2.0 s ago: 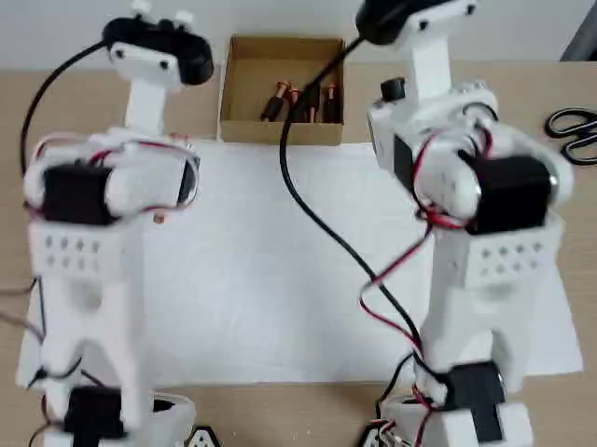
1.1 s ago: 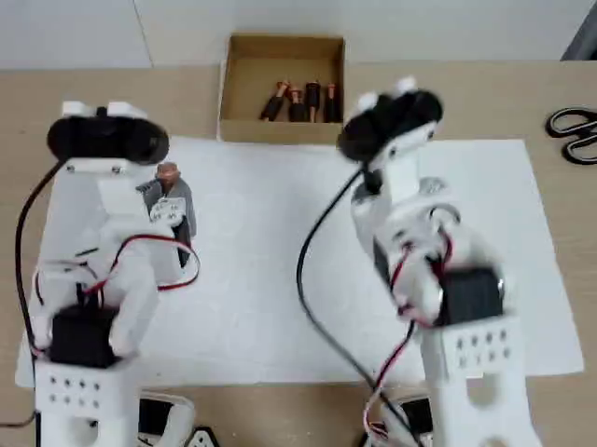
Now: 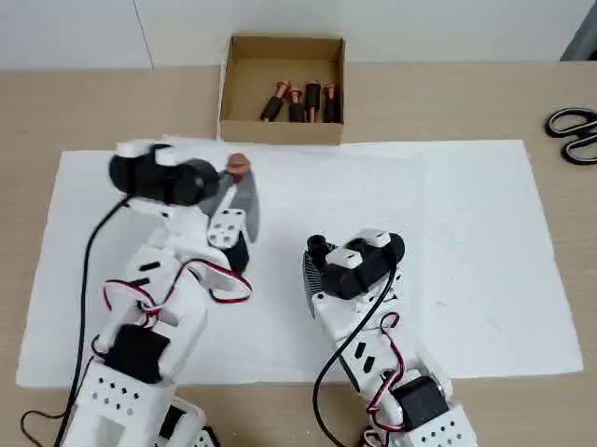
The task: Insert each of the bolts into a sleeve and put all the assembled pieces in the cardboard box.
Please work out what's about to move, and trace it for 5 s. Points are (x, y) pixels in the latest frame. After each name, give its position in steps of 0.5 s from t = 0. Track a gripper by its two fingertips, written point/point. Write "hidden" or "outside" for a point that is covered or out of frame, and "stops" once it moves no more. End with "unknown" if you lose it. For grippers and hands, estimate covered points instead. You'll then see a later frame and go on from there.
copper bolt: (237, 183) (271, 194) (277, 199) (282, 210) (283, 221) (283, 243) (288, 258) (294, 265) (300, 267) (330, 211) (286, 108)
black sleeve: (320, 252) (306, 256) (298, 261) (295, 265) (294, 267) (293, 269) (293, 269) (295, 269) (301, 271) (331, 216) hidden
left gripper: (229, 174)/(248, 171) (262, 183)/(282, 183) (269, 187)/(288, 189) (273, 198)/(294, 200) (274, 209)/(295, 210) (274, 232)/(294, 234) (276, 244)/(303, 251) (241, 242)/(279, 248) (149, 226)/(191, 217) (101, 262)/(137, 250) (98, 272)/(133, 260)
right gripper: (306, 251)/(329, 244) (293, 256)/(315, 248) (285, 264)/(307, 252) (283, 267)/(304, 254) (282, 269)/(304, 256) (282, 271)/(304, 257) (282, 272)/(304, 258) (284, 272)/(306, 259) (286, 269)/(311, 260) (317, 222)/(340, 210) (275, 121)/(294, 112)

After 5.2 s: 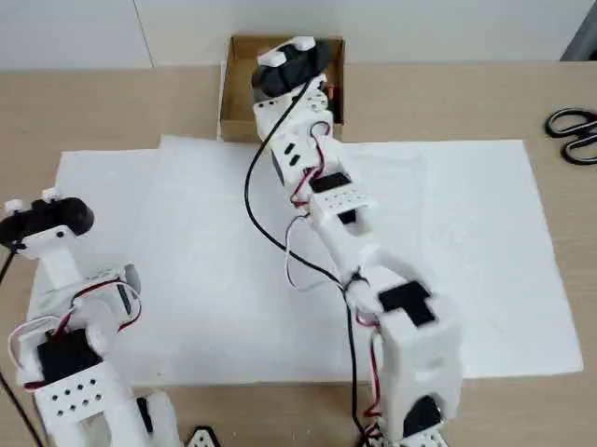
copper bolt: (268, 67) hidden hidden (257, 105) stops
left gripper: (97, 277)/(132, 264) (97, 277)/(132, 265) (97, 277)/(132, 265) (97, 277)/(132, 265) (103, 275)/(140, 265) (111, 273)/(150, 264) (118, 271)/(160, 264) (119, 255)/(162, 248) (131, 267)/(170, 260) stops
right gripper: (258, 80)/(276, 73) (245, 111)/(263, 103) (240, 110)/(271, 99) (272, 89)/(303, 78) (316, 116)/(347, 108) (363, 156)/(396, 150) (409, 196)/(444, 193) (419, 219)/(452, 219) (410, 241)/(443, 240) (406, 261)/(439, 259) (405, 263)/(439, 261)

